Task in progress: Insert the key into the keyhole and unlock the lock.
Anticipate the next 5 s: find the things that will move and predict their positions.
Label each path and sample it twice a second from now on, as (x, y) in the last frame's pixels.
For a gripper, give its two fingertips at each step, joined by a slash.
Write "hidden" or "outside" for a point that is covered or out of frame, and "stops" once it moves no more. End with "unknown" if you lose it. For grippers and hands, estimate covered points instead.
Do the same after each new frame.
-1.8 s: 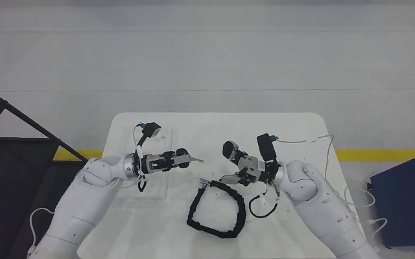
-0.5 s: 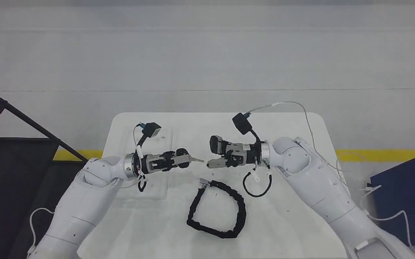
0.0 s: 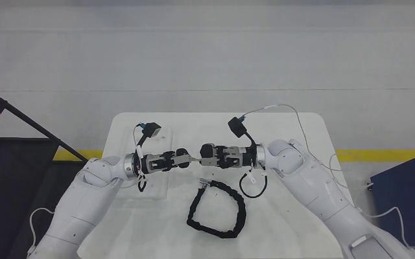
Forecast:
silver key: (193, 159) (193, 159) (193, 159) (193, 158) (193, 158) (193, 158) (193, 158) (190, 155) (177, 148) (174, 146) (174, 146)
robot's left gripper: (191, 157)/(191, 157) (191, 157)/(191, 157) (191, 157)/(191, 157) (191, 157)/(191, 157) (191, 157)/(191, 157) (191, 157)/(191, 157) (191, 157)/(191, 157) (191, 157)/(191, 157) (176, 147)/(176, 147) (172, 146)/(172, 146) (172, 146)/(172, 146)
robot's right gripper: (201, 163)/(201, 151) (198, 165)/(198, 157) (198, 160)/(198, 159) (199, 157)/(199, 157) (211, 163)/(210, 145) (214, 175)/(224, 146) (206, 191)/(211, 152) (207, 191)/(213, 152) (215, 194)/(220, 158) (216, 186)/(218, 171) (216, 190)/(217, 178)

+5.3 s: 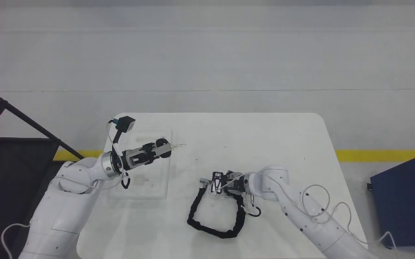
black chain lock with silver cylinder: (217, 208) (219, 195) (218, 190) (214, 183) (216, 180) (221, 178) (221, 174) (226, 169) (224, 168) (218, 173) (212, 180)
robot's right gripper: (217, 186)/(217, 181) (217, 161)/(217, 160) (214, 165)/(215, 164) (222, 155)/(223, 154) (229, 143)/(229, 142) (226, 149)/(226, 148) (230, 143)/(230, 142) (244, 135)/(243, 135) (237, 140)/(236, 140) (237, 140)/(236, 140) (209, 162)/(210, 162)

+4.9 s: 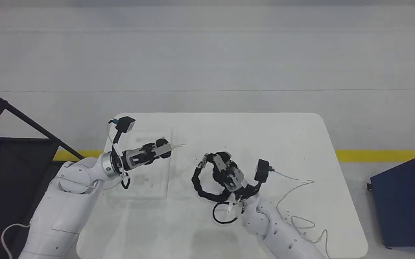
black chain lock with silver cylinder: (212, 179) (212, 187) (218, 191) (224, 194) stops
robot's right gripper: (215, 154)/(215, 153) (208, 169)/(208, 169) (211, 172)/(211, 172) (222, 186)/(232, 162) (231, 188)/(239, 150) (229, 190)/(236, 150) (234, 185)/(230, 148) (224, 195)/(225, 162) (229, 190)/(230, 170) (228, 187)/(228, 172) (228, 178)/(228, 178)

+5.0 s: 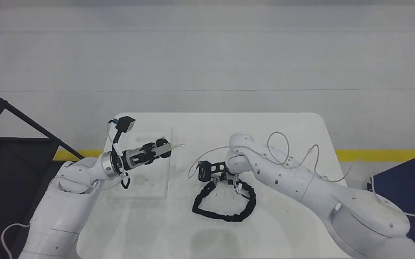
silver key: (174, 146) (174, 146) (174, 146) (174, 146) (174, 146) (177, 146) (179, 146) (178, 144) (179, 146) (186, 154) (195, 160)
black chain lock with silver cylinder: (224, 197) (228, 188) (224, 185) (221, 187) (218, 188) (224, 183) (229, 179) (229, 179) (229, 180) (230, 175) (231, 174)
robot's left gripper: (172, 146)/(172, 146) (172, 146)/(172, 146) (172, 146)/(172, 146) (172, 146)/(172, 146) (172, 146)/(172, 146) (172, 146)/(172, 146) (178, 146)/(178, 146) (175, 144)/(175, 144) (175, 144)/(175, 144) (184, 154)/(184, 155) (192, 159)/(192, 160)
robot's right gripper: (228, 178)/(228, 178) (234, 158)/(233, 157) (220, 163)/(220, 162) (233, 173)/(233, 172) (219, 168)/(219, 167) (229, 161)/(229, 160) (230, 164)/(230, 163) (230, 164)/(230, 163) (232, 157)/(232, 156) stops

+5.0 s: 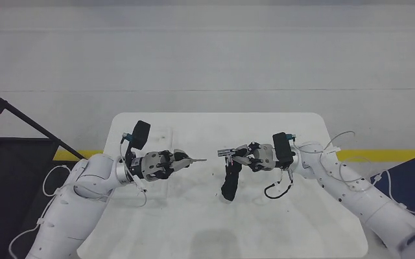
silver key: (195, 160) (193, 158) (195, 158) (198, 158) (201, 157) (203, 157) stops
robot's left gripper: (192, 159)/(192, 160) (191, 156)/(191, 156) (192, 159)/(192, 160) (195, 158)/(195, 158) (198, 157)/(198, 157) (200, 157)/(200, 157) (201, 157)/(201, 157) (200, 157)/(200, 158) (201, 158)/(201, 158) (203, 158)/(203, 158) (197, 153)/(197, 153)

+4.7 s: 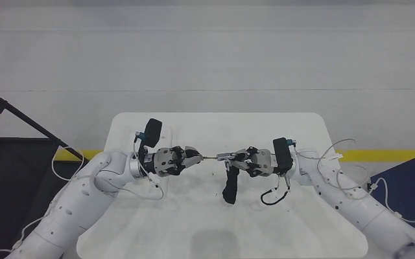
silver key: (206, 157) (204, 158) (202, 159) (205, 159) (206, 159) (212, 160) (213, 156) (210, 158) (211, 162) (216, 164) (216, 161)
robot's left gripper: (202, 156)/(202, 157) (199, 157)/(199, 158) (200, 158)/(200, 159) (202, 158)/(202, 158) (203, 158)/(203, 158) (210, 160)/(210, 160) (212, 151)/(212, 151) (209, 157)/(209, 157) (210, 163)/(210, 163) (220, 170)/(220, 170) (211, 158)/(218, 162)

